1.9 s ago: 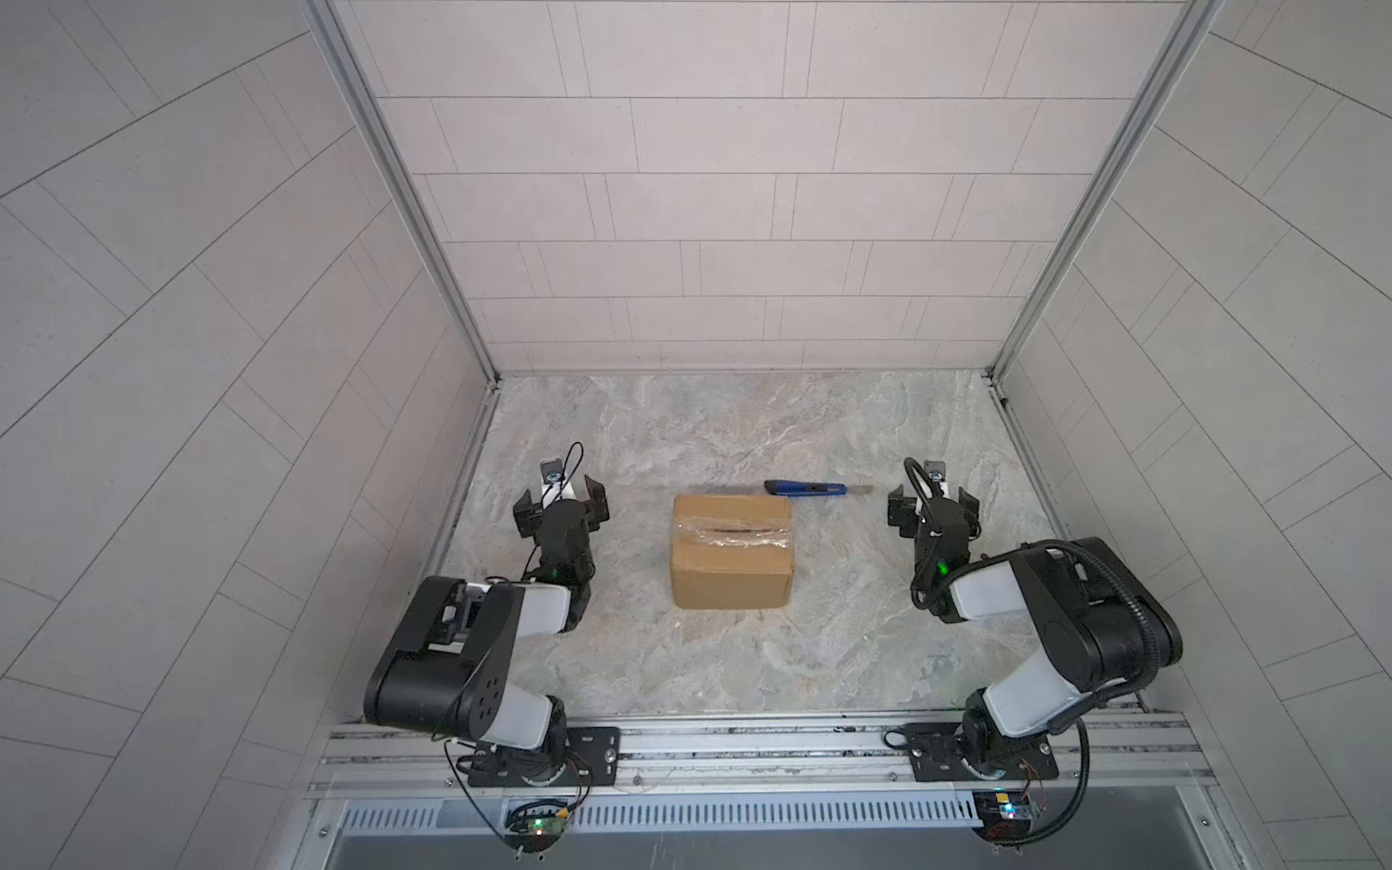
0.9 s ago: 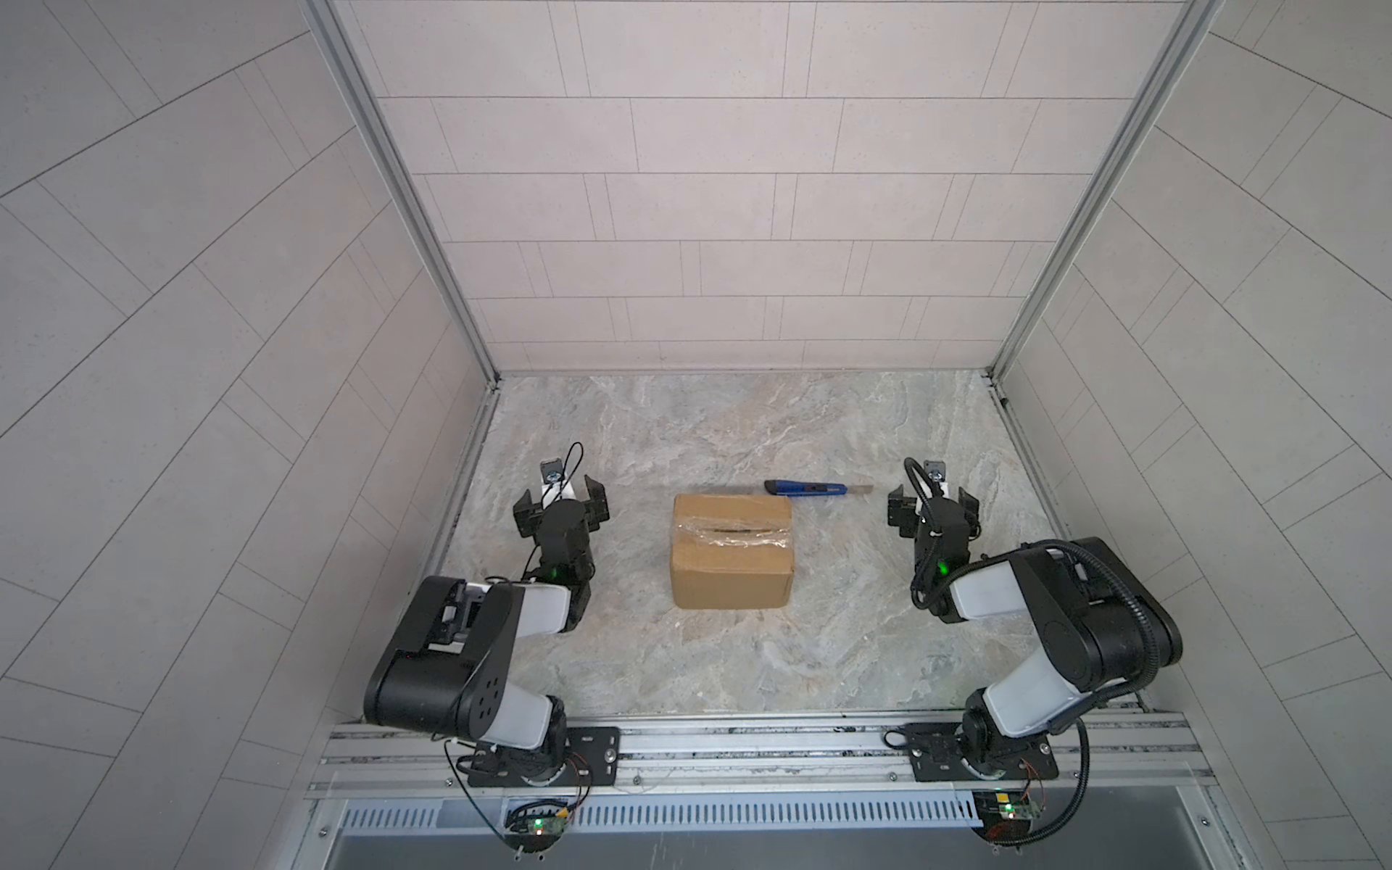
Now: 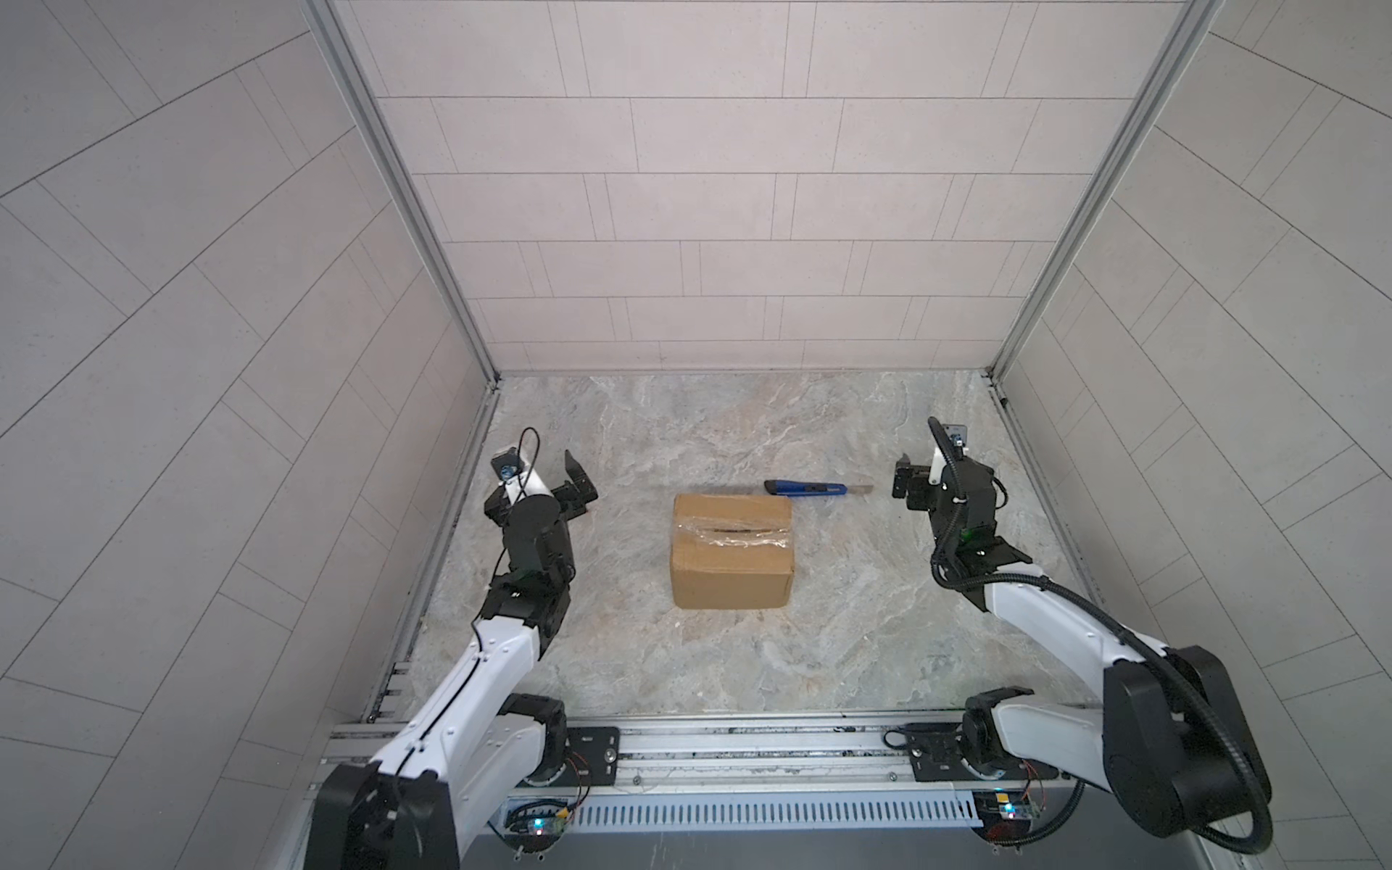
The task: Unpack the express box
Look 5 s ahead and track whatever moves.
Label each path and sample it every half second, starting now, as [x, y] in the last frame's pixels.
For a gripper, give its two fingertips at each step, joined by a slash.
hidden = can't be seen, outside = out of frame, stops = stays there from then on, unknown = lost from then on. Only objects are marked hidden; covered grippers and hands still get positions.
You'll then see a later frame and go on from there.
taped cardboard box: [731, 550] [731, 550] [731, 550] [730, 549] [717, 542] [698, 535] [691, 530] [696, 522] stops
left gripper: [511, 470]/[568, 450] [589, 526]/[633, 507] [637, 560]/[679, 552] [672, 569]/[709, 567] [663, 529]/[691, 528] [641, 502]/[666, 502] [651, 517]/[678, 522] [655, 481]/[681, 485] [637, 455]/[663, 459] [611, 472]/[637, 470] [606, 477]/[632, 474]
right gripper: [905, 455]/[957, 463] [855, 483]/[896, 492] [836, 499]/[868, 508] [812, 519]/[836, 528] [779, 540]/[800, 549] [756, 546]/[775, 555] [753, 542]/[773, 551] [822, 505]/[846, 498] [800, 492]/[820, 476] [790, 472]/[822, 487] [795, 481]/[822, 483]

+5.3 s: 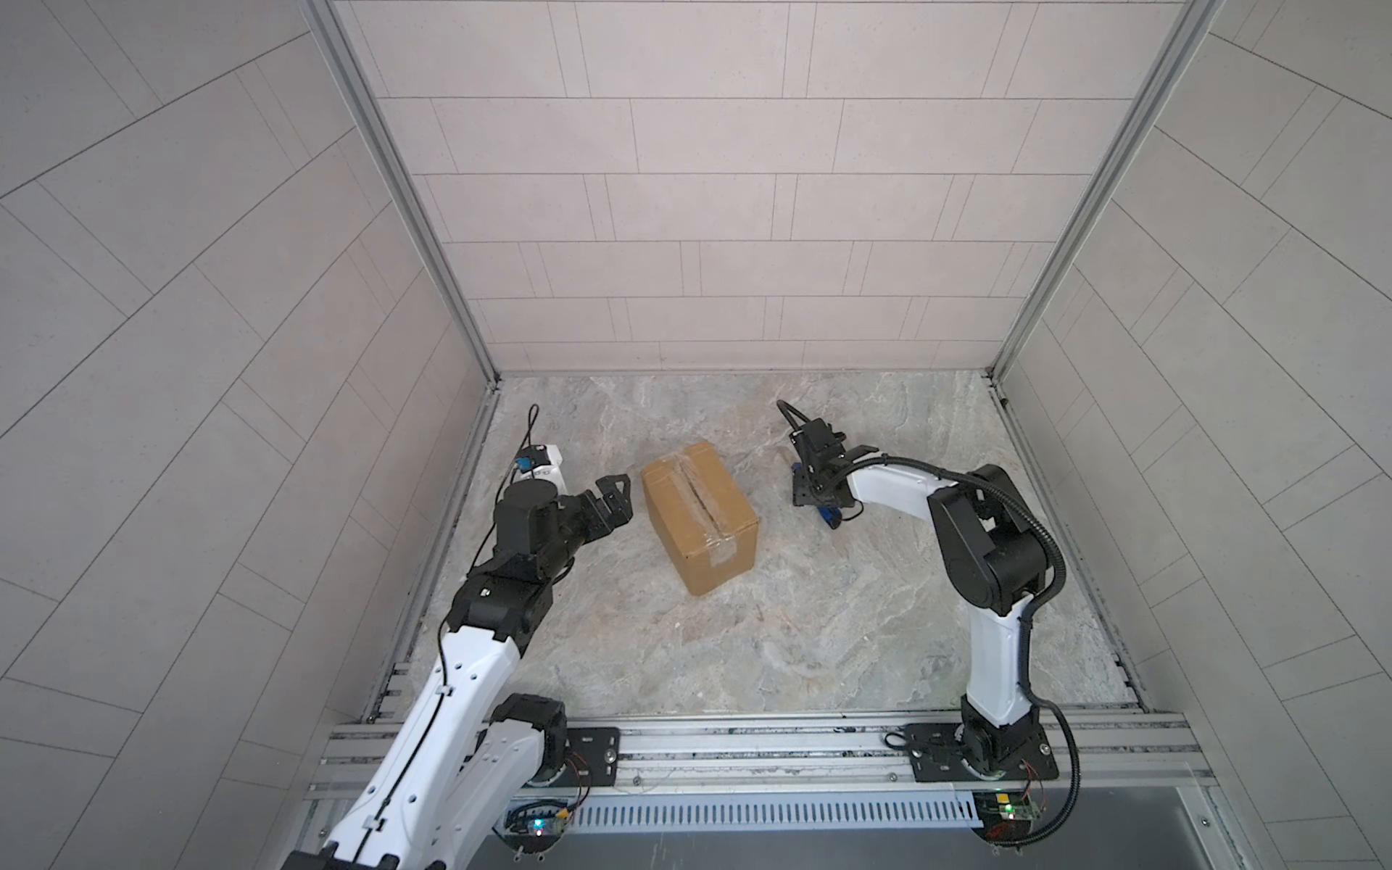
blue utility knife: [813, 489] [811, 489] [808, 489] [810, 491] [798, 470] [780, 449] [753, 454] [738, 452] [737, 452] [734, 458] [723, 456]
left gripper: [602, 481]/[629, 476] [605, 487]/[631, 485] [612, 482]/[638, 480] [632, 474]/[660, 472] [682, 463]/[708, 464] [727, 452]/[751, 456] [729, 439]/[752, 445] [729, 437]/[748, 443] [730, 436]/[741, 440] [726, 433]/[733, 438] [706, 418]/[715, 425]
right gripper: [798, 487]/[822, 481] [800, 489]/[820, 483] [797, 491]/[817, 486] [801, 493]/[821, 489] [794, 485]/[812, 480] [780, 478]/[797, 471] [756, 483]/[773, 476] [743, 483]/[760, 476] [740, 483]/[759, 476] [741, 483]/[762, 484] [748, 469]/[771, 475]

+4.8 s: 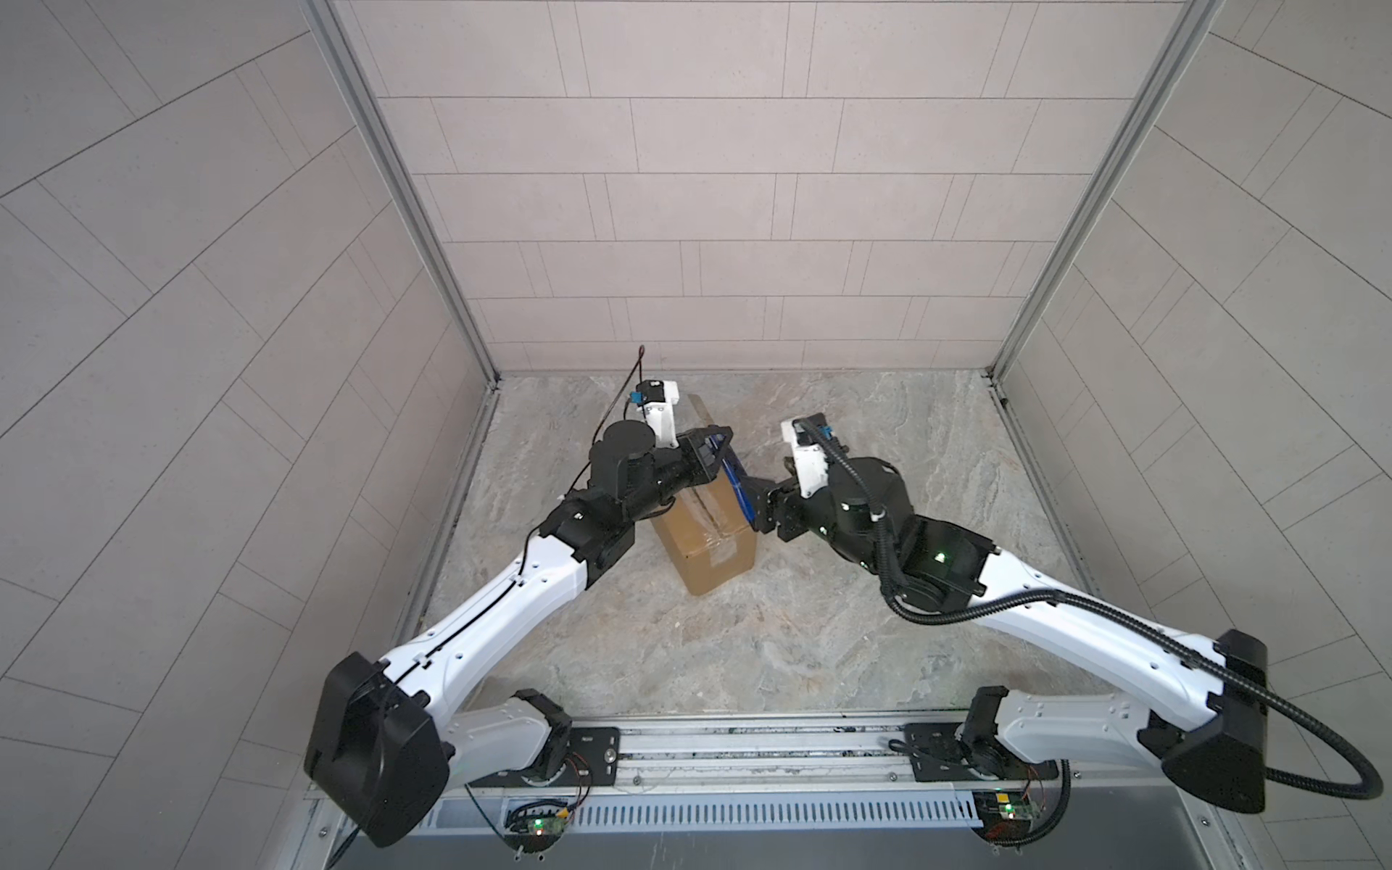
blue utility knife: [729, 468] [713, 439] [709, 426] [705, 422] [703, 420] [703, 420] [703, 420] [736, 414] [815, 401] [756, 452] [725, 479]
left gripper: [718, 431]/[726, 437] [689, 400]/[698, 407] [685, 389]/[694, 396] [681, 385]/[690, 391] [679, 383]/[687, 389] [679, 382]/[687, 389] [679, 381]/[687, 389] [667, 402]/[685, 409] [644, 460]/[667, 458] [638, 474]/[660, 471] [648, 478]/[669, 479]
right gripper: [744, 483]/[766, 496] [755, 448]/[779, 444] [726, 444]/[750, 435] [720, 435]/[741, 426] [716, 435]/[734, 426] [716, 435]/[732, 426] [717, 435]/[729, 426] [748, 430]/[759, 421] [822, 418]/[835, 407] [763, 464]/[774, 453] [728, 490]/[741, 481]

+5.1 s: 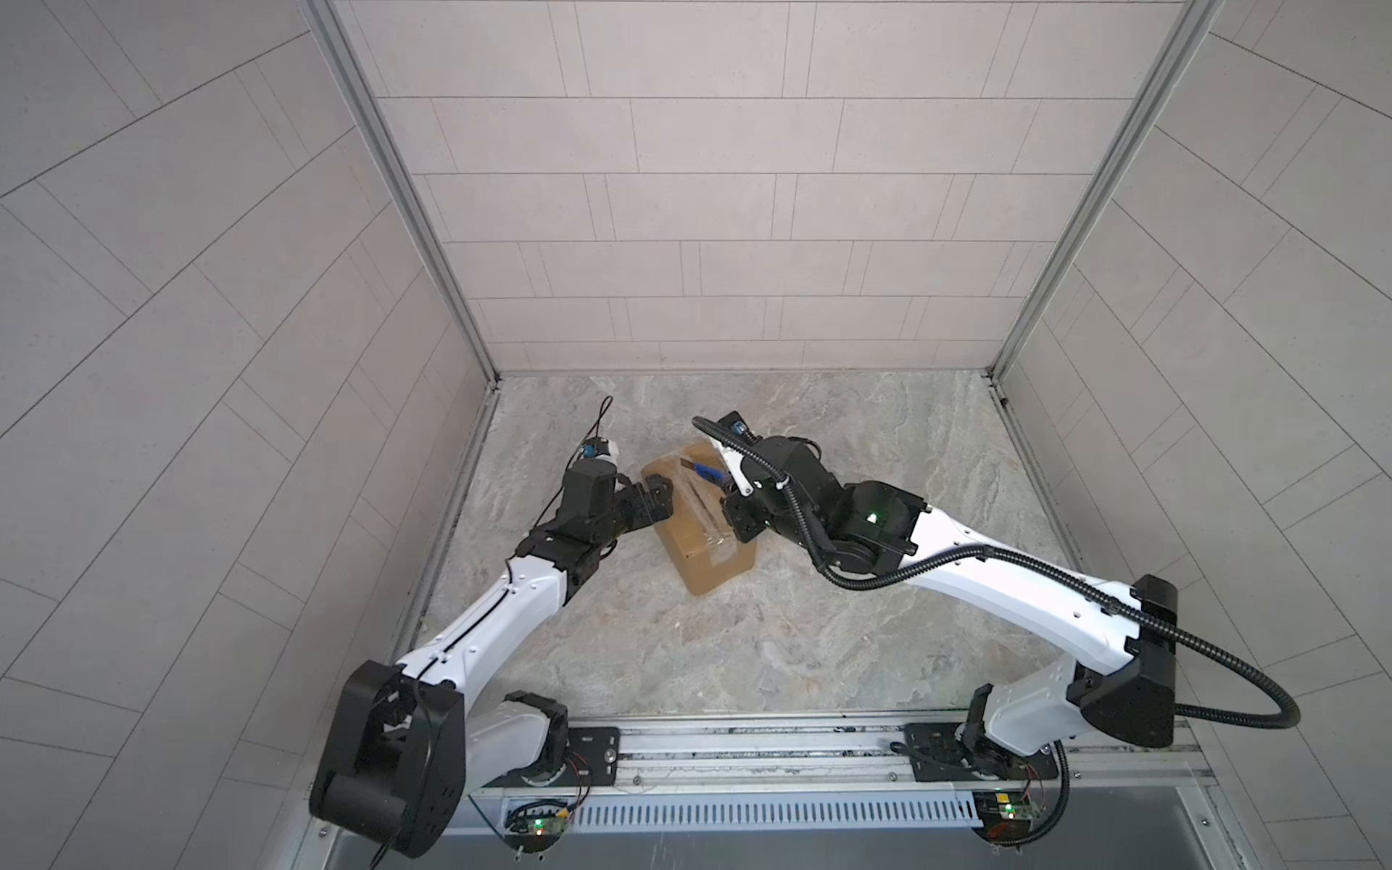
blue utility knife: [722, 483] [714, 483] [706, 484] [703, 485] [704, 485] [705, 486] [706, 489] [707, 492] [709, 493] [722, 499] [752, 504]
right gripper: [724, 494]/[737, 485] [715, 497]/[728, 488] [706, 499]/[719, 490] [703, 500]/[716, 492] [704, 500]/[717, 492] [705, 502]/[718, 493] [706, 504]/[719, 496] [707, 507]/[720, 498] [709, 508]/[722, 499] [722, 514]/[735, 505] [752, 519]/[765, 509]

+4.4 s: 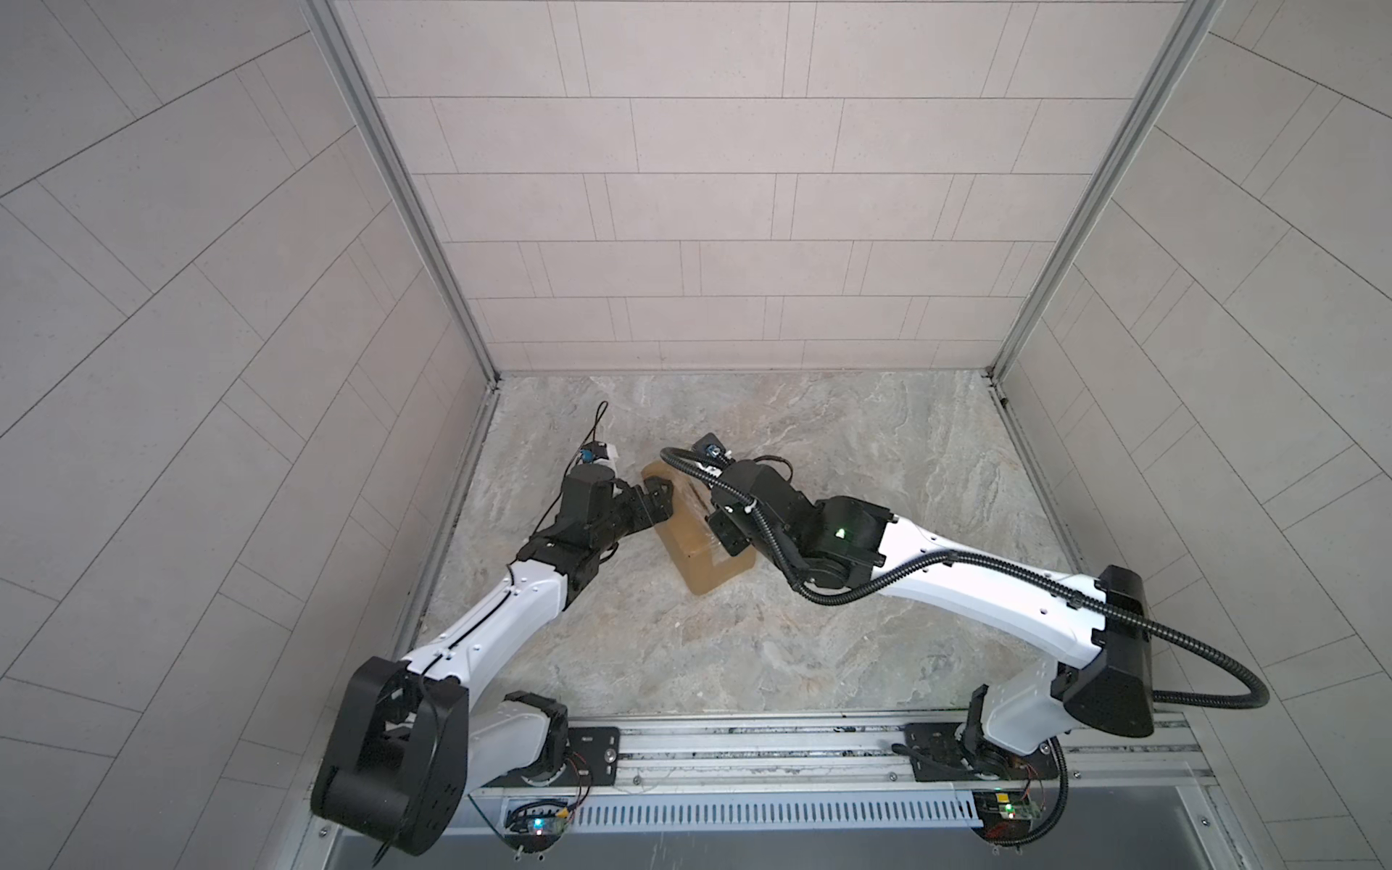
taped cardboard box: [700, 515] [711, 526] [722, 537] [733, 548] stops
blue utility knife: [716, 498] [746, 503] [776, 508] [807, 513] [790, 518] [773, 522] [758, 520] [750, 522] [749, 527] stops
left gripper: [650, 481]/[672, 483] [661, 497]/[684, 500] [671, 514]/[697, 516] [681, 531]/[709, 533] [681, 517]/[707, 522] [681, 507]/[705, 513] stops
right gripper: [716, 513]/[729, 505] [746, 518]/[759, 508] [776, 522]/[790, 512] [807, 526]/[820, 515] [792, 530]/[804, 519] [778, 533]/[789, 522] [762, 533]/[773, 522] [754, 535]/[766, 525] [753, 542]/[766, 531] stops

